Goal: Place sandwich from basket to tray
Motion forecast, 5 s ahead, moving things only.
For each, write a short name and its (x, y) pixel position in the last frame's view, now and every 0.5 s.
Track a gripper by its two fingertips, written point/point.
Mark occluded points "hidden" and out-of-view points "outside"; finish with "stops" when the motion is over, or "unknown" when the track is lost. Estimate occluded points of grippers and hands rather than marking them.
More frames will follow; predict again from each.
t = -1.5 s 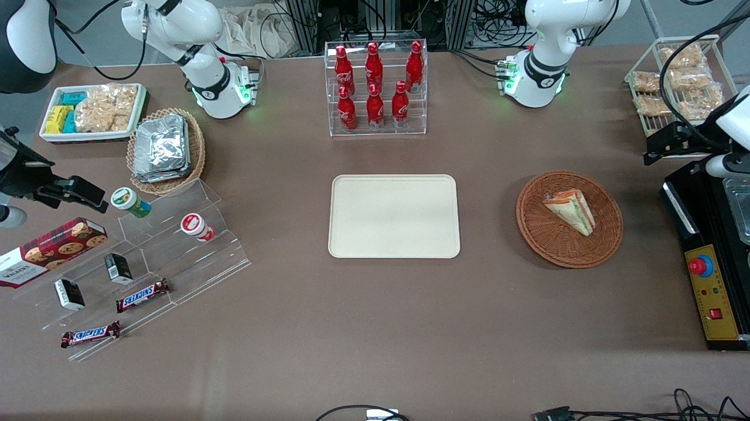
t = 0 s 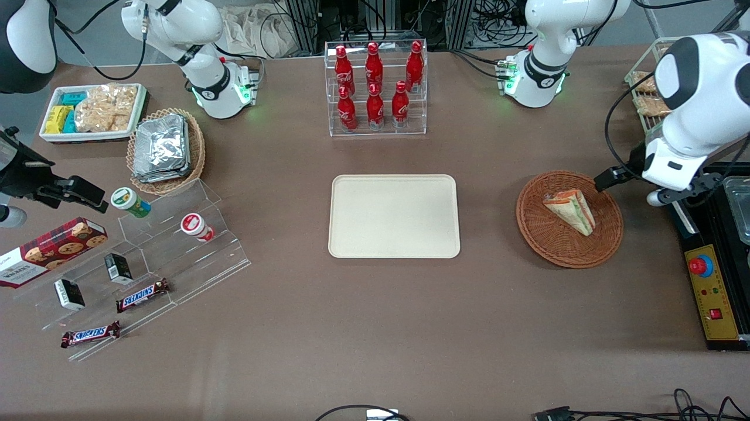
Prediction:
wrapped triangular sandwich: (571, 210) (571, 210) (571, 210) (571, 210) (571, 210) (571, 210) (587, 206) (607, 200) (564, 201) (521, 202) (465, 200)
gripper: (599, 189)/(634, 176) (585, 194)/(613, 176) (574, 200)/(598, 182) (566, 210)/(588, 192) (563, 212)/(582, 196) (567, 210)/(575, 203) (576, 207)/(583, 203) (607, 190)/(614, 188) (575, 187)/(583, 187) (520, 185)/(528, 187) (463, 183)/(470, 185)

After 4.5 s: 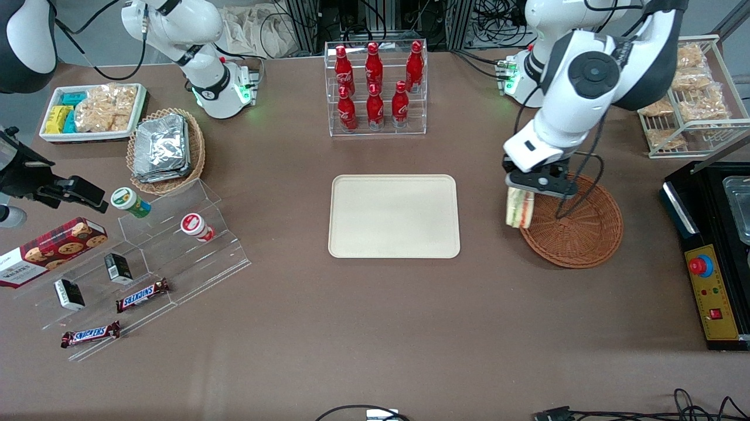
wrapped triangular sandwich: (520, 202) (464, 200) (440, 208) (432, 209) stops
gripper: (519, 185)/(527, 187) (462, 183)/(469, 185) (437, 195)/(444, 196) (431, 201)/(437, 202) (427, 201)/(432, 201) (425, 200)/(433, 201) (414, 206)/(443, 206) (451, 231)/(486, 224) (508, 254)/(543, 239) (534, 258)/(571, 243) (594, 235)/(638, 225)

